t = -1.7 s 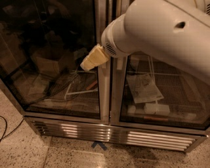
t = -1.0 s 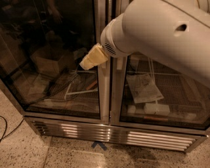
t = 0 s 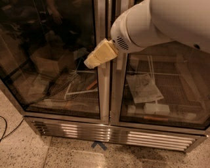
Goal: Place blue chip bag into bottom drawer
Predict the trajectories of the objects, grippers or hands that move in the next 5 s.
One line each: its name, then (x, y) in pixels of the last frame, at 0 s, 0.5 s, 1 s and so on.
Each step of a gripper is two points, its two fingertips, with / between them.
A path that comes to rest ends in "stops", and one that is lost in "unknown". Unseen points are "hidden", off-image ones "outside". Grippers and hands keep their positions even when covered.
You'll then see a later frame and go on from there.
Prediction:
robot gripper with yellow fingers: (87, 65)/(115, 30) (87, 65)/(118, 29) (88, 66)/(120, 27) (89, 66)/(121, 26) (90, 67)/(120, 27) (89, 67)/(118, 30) (90, 67)/(116, 33) (90, 66)/(113, 36) (91, 62)/(107, 39) (91, 61)/(106, 40) (89, 66)/(114, 34)

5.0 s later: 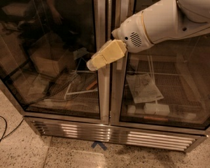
robot gripper with yellow fingers: (89, 66)/(114, 34) (89, 66)/(112, 35) (89, 65)/(111, 36) (89, 64)/(109, 37) (89, 64)/(110, 37) (91, 60)/(105, 41) (91, 59)/(104, 41) (90, 60)/(105, 40) (90, 59)/(105, 40) (89, 58)/(105, 39) (88, 56)/(105, 38)

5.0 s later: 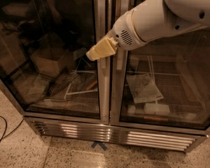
robot gripper with yellow fingers: (88, 56)/(105, 38) (90, 52)/(103, 40) (92, 48)/(101, 41) (95, 45)/(99, 43) (95, 46)/(99, 43) (97, 45)/(101, 42) (99, 44)/(103, 41) (101, 43)/(105, 40) (101, 40)/(105, 38) (101, 36)/(104, 35) (101, 32)/(104, 31)

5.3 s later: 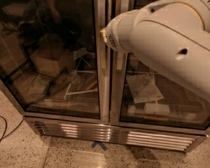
robot gripper with yellow fingers: (101, 32)/(104, 31) (101, 34)/(105, 33) (101, 34)/(105, 33) (101, 33)/(105, 32) (102, 32)/(105, 31) (102, 31)/(105, 31) (103, 31)/(107, 30) (108, 30)/(111, 29) (107, 31)/(111, 30) (106, 31)/(110, 30) (105, 31)/(109, 30)

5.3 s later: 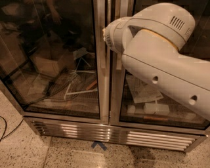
robot gripper with yellow fingers: (105, 31)/(108, 31) (104, 31)/(108, 31) (104, 31)/(108, 31) (104, 32)/(108, 31) (105, 32)/(108, 31) (105, 33)/(108, 32) (108, 33)/(111, 32) (110, 32)/(113, 31) (108, 31)/(111, 31) (106, 30)/(109, 30) (105, 30)/(108, 29)

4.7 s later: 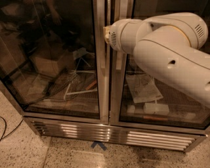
robot gripper with yellow fingers: (105, 30)/(108, 30) (105, 30)/(108, 29) (105, 30)/(109, 29) (105, 30)/(109, 29) (106, 30)/(109, 29) (105, 29)/(109, 29) (103, 29)/(108, 28) (102, 29)/(107, 28) (91, 31)/(95, 30) (75, 35)/(79, 34) (65, 39)/(68, 37)

